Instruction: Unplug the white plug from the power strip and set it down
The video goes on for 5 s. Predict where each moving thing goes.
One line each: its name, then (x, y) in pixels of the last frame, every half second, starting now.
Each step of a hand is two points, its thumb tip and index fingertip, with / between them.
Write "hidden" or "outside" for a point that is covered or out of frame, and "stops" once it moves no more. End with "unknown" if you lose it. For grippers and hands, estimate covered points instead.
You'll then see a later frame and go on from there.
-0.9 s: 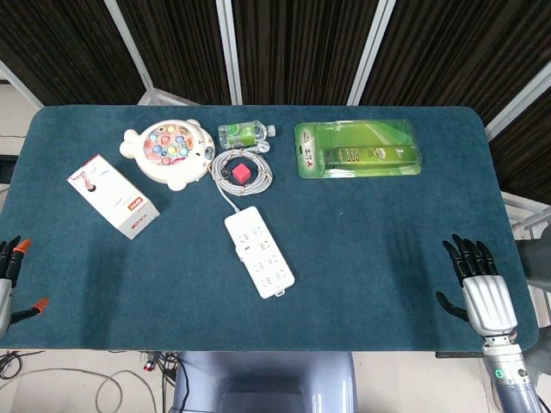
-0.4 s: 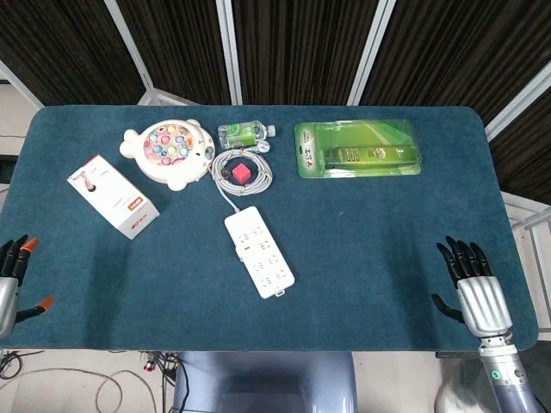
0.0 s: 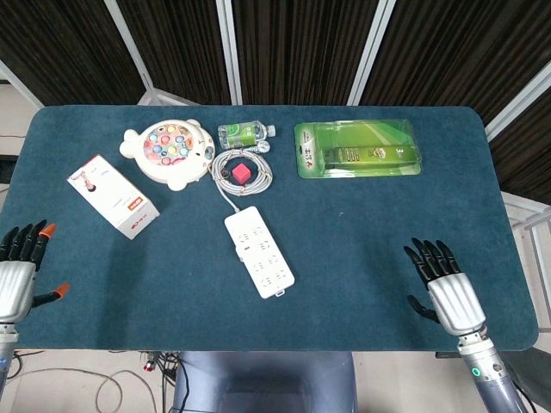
left robot hand: (67, 286)/(53, 225) (127, 256)/(129, 194) (176, 250)/(192, 190) (197, 256)/(219, 201) (209, 264)/(233, 213) (224, 265)/(247, 222) (235, 264)/(255, 230) (240, 264)/(257, 236) (244, 263)/(260, 238) stops
right robot hand: (409, 297)/(405, 247) (346, 324)/(315, 281) (304, 324)/(273, 291) (296, 321)/(265, 287) (292, 318)/(263, 284) (293, 319)/(263, 285) (294, 319)/(264, 286) stops

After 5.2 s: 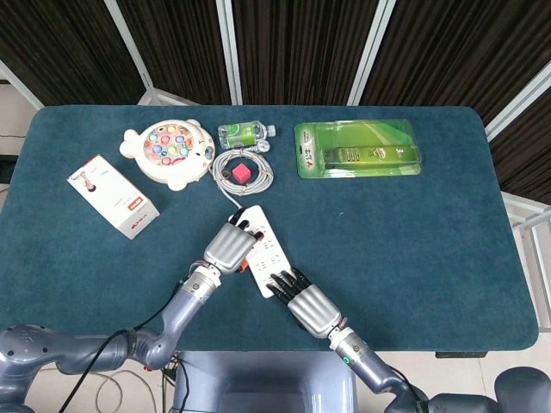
white plug adapter: (250, 250) (252, 249) (256, 248) (257, 250) (256, 252) (253, 254) (248, 257) (247, 251) (241, 240) (218, 239) (195, 243)
left robot hand: (246, 262)/(261, 237) (247, 261)/(262, 236) (249, 261)/(264, 236) (251, 261)/(266, 237) (254, 262)/(266, 239) (253, 264)/(263, 242) (248, 268)/(258, 246) (248, 261)/(259, 239) (243, 252)/(253, 228) (219, 251)/(227, 227) (193, 254)/(202, 225)
right robot hand: (298, 320)/(267, 286) (297, 320)/(267, 286) (295, 320)/(266, 286) (294, 320)/(265, 286) (292, 321)/(264, 287) (291, 322)/(262, 288) (289, 323)/(260, 291) (287, 324)/(259, 292) (295, 312)/(268, 277) (315, 281)/(292, 240) (347, 259)/(330, 220)

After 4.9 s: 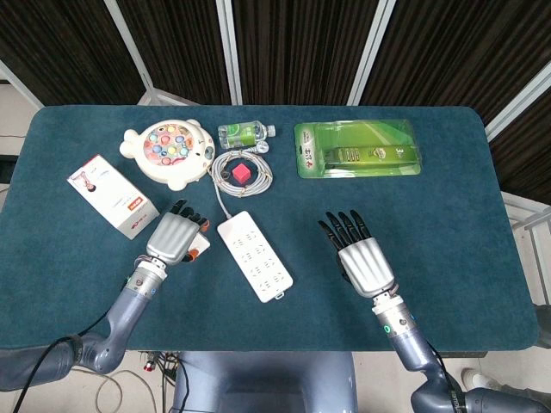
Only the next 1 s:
left robot hand: (196, 253)/(206, 227) (180, 256)/(188, 215) (115, 287)/(111, 229)
right robot hand: (338, 261)/(319, 222) (381, 252)/(372, 211) (433, 277)/(444, 221)

